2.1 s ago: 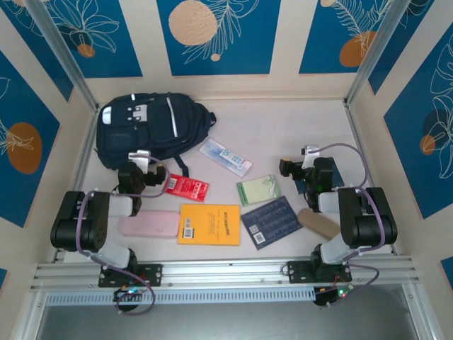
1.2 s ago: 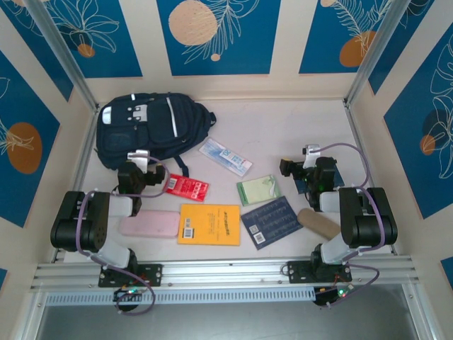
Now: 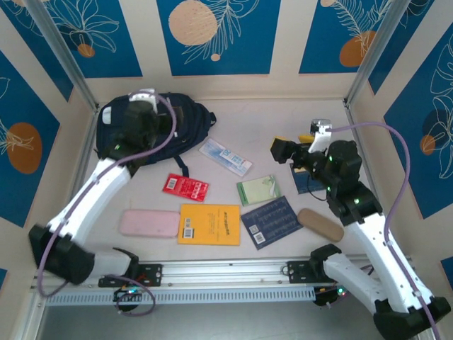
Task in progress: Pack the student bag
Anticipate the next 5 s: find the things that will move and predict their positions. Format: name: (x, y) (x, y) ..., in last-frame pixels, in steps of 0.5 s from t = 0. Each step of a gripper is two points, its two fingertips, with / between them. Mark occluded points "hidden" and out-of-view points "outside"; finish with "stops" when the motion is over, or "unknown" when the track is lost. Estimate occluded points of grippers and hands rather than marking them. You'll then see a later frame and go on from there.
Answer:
navy blue backpack: (152, 130) (152, 130) (152, 130) (152, 130) (152, 130) (152, 130) (162, 130) (173, 136) (186, 151) (199, 166) (207, 175)
robot's left gripper: (145, 112)/(174, 109) (148, 110)/(171, 102) (172, 128)/(173, 127) (164, 93)/(164, 93) (162, 115)/(175, 112) (175, 125)/(185, 121) (180, 115)/(180, 115) (194, 116)/(194, 116) (223, 161)/(223, 161) (228, 167)/(228, 167) (229, 169)/(229, 169)
robot's right gripper: (274, 138)/(298, 136) (257, 178)/(279, 181) (258, 188)/(274, 192) (263, 175)/(278, 179) (264, 172)/(279, 176) (265, 176)/(280, 181) (266, 176)/(280, 182) (264, 169)/(280, 175) (259, 171)/(274, 181) (249, 187)/(260, 198) (261, 179)/(268, 185)

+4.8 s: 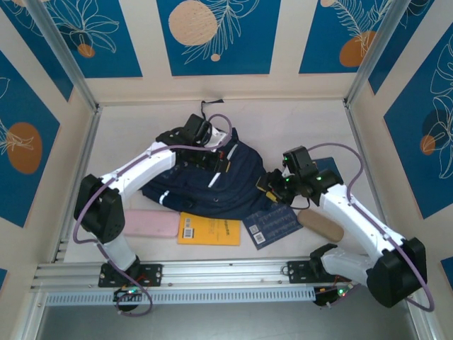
navy blue backpack: (207, 175) (209, 175) (209, 175) (209, 175) (211, 173) (212, 172) (216, 171) (235, 164) (234, 173) stops
red packet with barcode: hidden hidden hidden hidden hidden hidden hidden (201, 188) (195, 181) stops
robot's left gripper: (229, 168)/(229, 168) (230, 171)/(230, 171) (231, 171)/(231, 171) (231, 172)/(231, 172) (219, 171)/(228, 173) (187, 205)/(197, 205) (182, 198)/(195, 199) (187, 151)/(201, 150) (172, 163)/(187, 157) (208, 198)/(228, 179) (217, 204)/(237, 188)
robot's right gripper: (259, 186)/(267, 193) (248, 173)/(256, 181) (238, 156)/(249, 169) (230, 158)/(242, 169) (238, 162)/(239, 163) (243, 158)/(243, 159) (242, 158)/(243, 158) (259, 156)/(259, 157) (227, 174)/(246, 187) (278, 155)/(293, 169) (289, 162)/(303, 177)

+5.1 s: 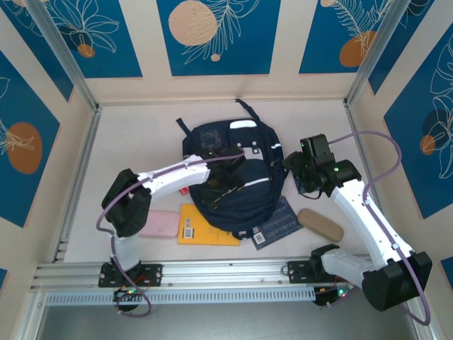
navy blue backpack: (234, 174) (236, 169) (233, 164) (232, 161) (232, 158) (231, 153) (229, 149) (223, 156) (219, 159) stops
red packet with barcode: (197, 180) (195, 179) (189, 173) (186, 170) (186, 170) (186, 170) (186, 170) hidden hidden hidden hidden
small green notebook: hidden (260, 189) (253, 188) (250, 188) (249, 188) (247, 187) (245, 188) (243, 191) stops
robot's left gripper: (216, 204)/(235, 190) (214, 195)/(217, 193) (173, 171)/(185, 162) (187, 186)/(204, 173) (171, 187)/(187, 173) (165, 186)/(182, 172) (170, 168)/(188, 153) (181, 163)/(195, 150) (187, 169)/(194, 161) (185, 173)/(191, 168) (185, 166)/(185, 166)
robot's right gripper: (289, 164)/(303, 178) (281, 169)/(292, 177) (270, 174)/(281, 181) (241, 157)/(256, 160) (213, 180)/(223, 166) (214, 164)/(215, 164) (214, 138)/(215, 138) (202, 151)/(202, 151) (198, 146)/(198, 146) (197, 146)/(197, 146) (200, 142)/(208, 152)

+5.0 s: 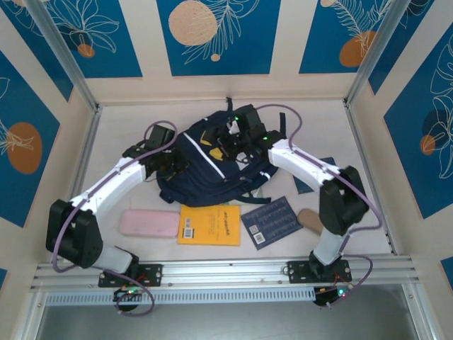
robot's left gripper: (184, 166)/(184, 166) (185, 150)/(185, 150) (188, 144)/(188, 144) (189, 144)/(189, 144) (189, 153)/(189, 153) (189, 153)/(189, 153) (189, 153)/(189, 153) (189, 152)/(189, 152) (189, 154)/(189, 154) (191, 165)/(191, 165) (191, 176)/(191, 176)
robot's right gripper: (202, 141)/(210, 152) (242, 183)/(248, 182) (243, 194)/(249, 192) (242, 188)/(243, 187) (224, 195)/(224, 194) (240, 182)/(244, 179) (235, 199)/(241, 195) (220, 192)/(222, 191) (210, 198)/(210, 197) (192, 202)/(198, 200) (206, 175)/(216, 170)

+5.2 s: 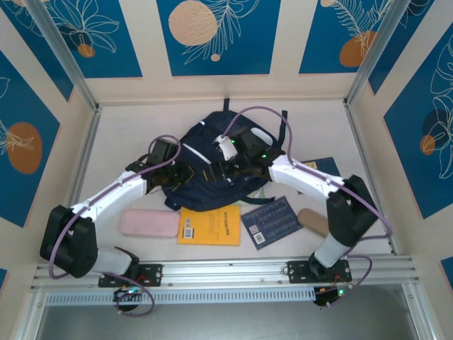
navy blue backpack: (221, 161) (221, 161) (222, 158) (243, 149) (241, 151) (241, 151) (241, 151) (241, 151) (240, 151) (234, 151) (220, 153)
robot's left gripper: (192, 175)/(192, 175) (192, 173)/(192, 173) (188, 170)/(197, 164) (194, 181)/(205, 181) (198, 183)/(208, 183) (200, 184)/(211, 185) (202, 185)/(207, 185) (200, 183)/(200, 183) (192, 183)/(192, 183) (204, 183)/(204, 183) (213, 184)/(213, 184)
robot's right gripper: (207, 173)/(220, 167) (205, 176)/(212, 170) (212, 167)/(213, 167) (224, 147)/(224, 147) (221, 147)/(222, 148) (220, 149)/(220, 150) (220, 150)/(221, 150) (222, 152)/(222, 152) (218, 156)/(227, 156) (241, 169)/(259, 182) (243, 167)/(250, 175)

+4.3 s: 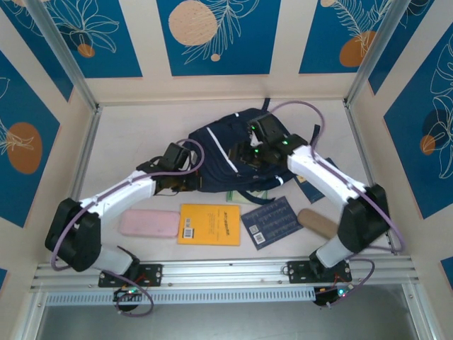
navy blue backpack: (240, 151) (225, 152) (211, 153) (205, 154) (205, 154) (208, 153) (213, 153) stops
small green notebook: (247, 191) (248, 191) (249, 192) (250, 192) (250, 192) (254, 191) (261, 190) (265, 189) stops
robot's left gripper: (199, 184)/(199, 184) (210, 184)/(210, 184) (223, 188)/(223, 188) (228, 187)/(228, 187) (226, 190)/(226, 190) (214, 193)/(214, 193) (191, 193)/(191, 193) (187, 191)/(187, 191) (205, 178)/(205, 178) (192, 187)/(198, 187) (182, 191)/(198, 191)
robot's right gripper: (232, 158)/(245, 162) (242, 175)/(252, 188) (243, 142)/(251, 149) (247, 157)/(257, 168) (234, 171)/(241, 179) (239, 176)/(239, 176) (250, 170)/(250, 170) (257, 154)/(265, 165) (230, 172)/(241, 184) (225, 184)/(235, 195) (229, 190)/(229, 191)

